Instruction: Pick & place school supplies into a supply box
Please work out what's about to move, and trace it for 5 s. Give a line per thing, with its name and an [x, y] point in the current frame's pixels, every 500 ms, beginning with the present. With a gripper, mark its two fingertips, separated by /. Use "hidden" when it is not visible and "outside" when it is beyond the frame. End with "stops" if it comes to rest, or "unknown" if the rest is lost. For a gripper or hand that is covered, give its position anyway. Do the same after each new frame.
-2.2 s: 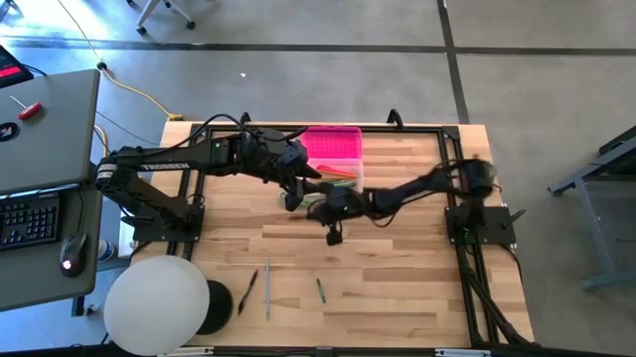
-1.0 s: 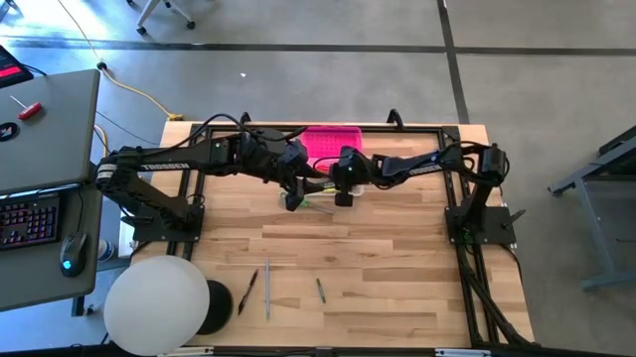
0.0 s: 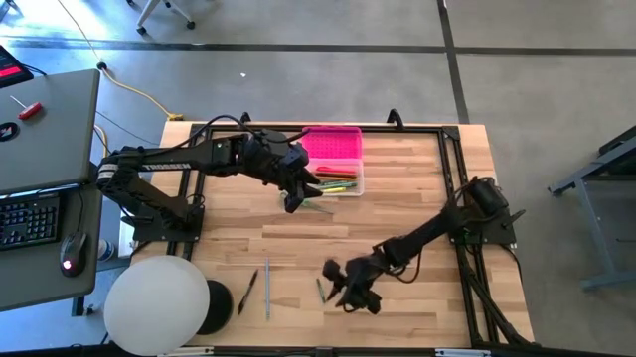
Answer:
short teal crayon: [321, 291] [321, 291] [321, 291] hidden hidden [329, 282] stops
robot's right gripper: [335, 305]/[328, 300] [323, 297]/[318, 294] [321, 298]/[317, 295] [328, 290]/[324, 288] [325, 291]/[321, 287] [334, 296]/[331, 292] [333, 278]/[333, 272] [323, 280]/[324, 275] [326, 280]/[327, 275] [331, 278]/[333, 273] [331, 272]/[332, 271]

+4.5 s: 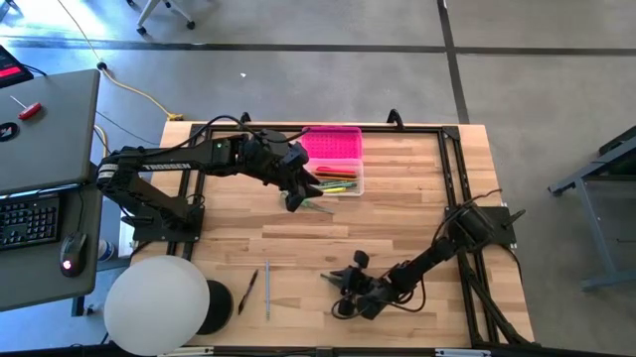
short teal crayon: [332, 280] [330, 278] [336, 249] [343, 195] [335, 179] stops
robot's left gripper: [319, 183]/[322, 194] [319, 182]/[322, 194] [319, 183]/[322, 194] [318, 183]/[321, 195] [316, 188]/[319, 199] [307, 215]/[312, 226] [301, 243]/[309, 253] [281, 264]/[292, 271] [267, 264]/[276, 269] [269, 267]/[272, 269] [268, 268]/[271, 269]
robot's right gripper: [331, 278]/[333, 273] [331, 272]/[332, 271] [326, 254]/[326, 254] [341, 187]/[341, 186] [335, 177]/[335, 176] [335, 178]/[337, 174] [327, 198]/[328, 193] [327, 213]/[328, 209] stops

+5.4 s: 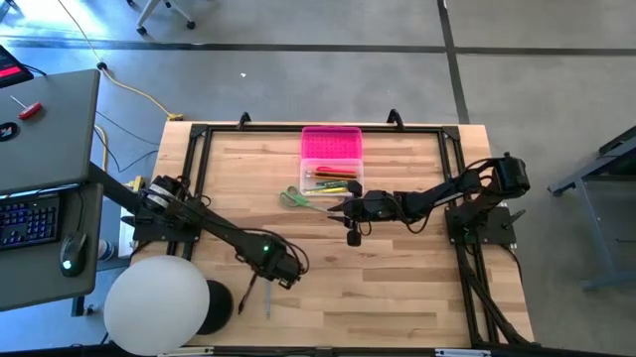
light blue pencil: [267, 289] [267, 289] [265, 286] [263, 287] [286, 268] [308, 246] [302, 236] [300, 235] [300, 234] [302, 231] [314, 220]
robot's left gripper: [267, 270]/[269, 272] [266, 266]/[273, 270] [264, 265]/[271, 268] [267, 265]/[272, 268] [288, 254]/[288, 255] [323, 230]/[324, 231] [324, 229]/[324, 230] [291, 217]/[292, 218] [294, 210]/[296, 211] stops
robot's right gripper: [328, 217]/[328, 212] [328, 218]/[328, 213] [330, 219]/[331, 214] [331, 219]/[331, 214] [330, 219]/[330, 214] [336, 228]/[336, 223] [335, 239]/[334, 235] [329, 242]/[327, 237] [302, 237]/[300, 233] [300, 241]/[298, 237] [308, 247]/[307, 247]

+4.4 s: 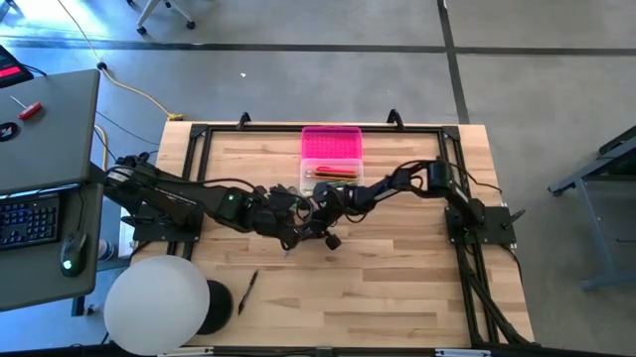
light blue pencil: [299, 233] [311, 222] [324, 212] [336, 191] [342, 173] [336, 176] stops
robot's left gripper: [293, 212]/[295, 213] [293, 212]/[295, 214] [294, 213]/[295, 214] [303, 213]/[304, 214] [313, 216]/[314, 217] [309, 220]/[309, 221] [295, 239]/[296, 240] [261, 265]/[262, 265] [249, 282]/[250, 282] [247, 280]/[250, 283] [247, 276]/[254, 282]
robot's right gripper: [301, 241]/[298, 237] [308, 247]/[308, 246] [310, 245]/[309, 244] [343, 176]/[343, 176] [332, 177]/[332, 177] [329, 176]/[329, 174] [328, 181]/[329, 176] [321, 205]/[322, 200] [320, 226]/[320, 221] [321, 237]/[321, 232] [322, 238]/[322, 232]

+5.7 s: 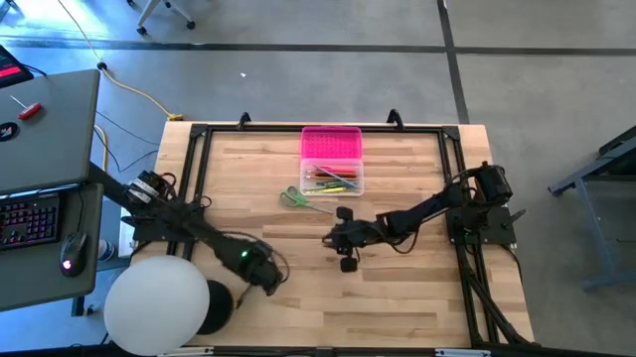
black pen: [248, 289] hidden [327, 172] [329, 177] [331, 182] stops
robot's left gripper: [259, 270]/[261, 271] [311, 209]/[312, 210] [336, 165]/[337, 167] [334, 169]/[336, 176] [322, 167]/[325, 177] [290, 185]/[291, 191] [287, 196]/[288, 205] [293, 202]/[294, 211] [294, 210]/[294, 212] [298, 220]/[298, 221] [324, 214]/[325, 216]
robot's right gripper: [323, 246]/[323, 241] [340, 257]/[340, 251] [350, 262]/[351, 255] [351, 261]/[352, 254] [352, 259]/[352, 253] [352, 259]/[353, 253] [352, 259]/[353, 253] [352, 259]/[353, 253] [352, 260]/[353, 254] [352, 260]/[353, 254] [353, 268]/[353, 261]

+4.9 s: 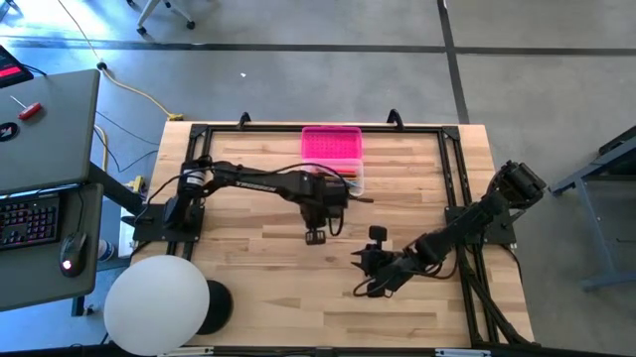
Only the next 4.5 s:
robot's left gripper: [319, 223]/[319, 224] [333, 183]/[334, 185] [323, 181]/[325, 187] [318, 178]/[321, 186] [344, 175]/[346, 183] [348, 175]/[349, 183] [343, 175]/[343, 178] [337, 161]/[337, 163] [316, 133]/[318, 135] [301, 134]/[302, 135]
robot's right gripper: [352, 263]/[352, 257] [356, 273]/[356, 267] [358, 273]/[359, 267] [367, 248]/[368, 242] [367, 237]/[369, 231] [366, 239]/[368, 234] [366, 242]/[368, 236] [372, 226]/[374, 221] [382, 200]/[384, 197] [374, 195]/[374, 194]

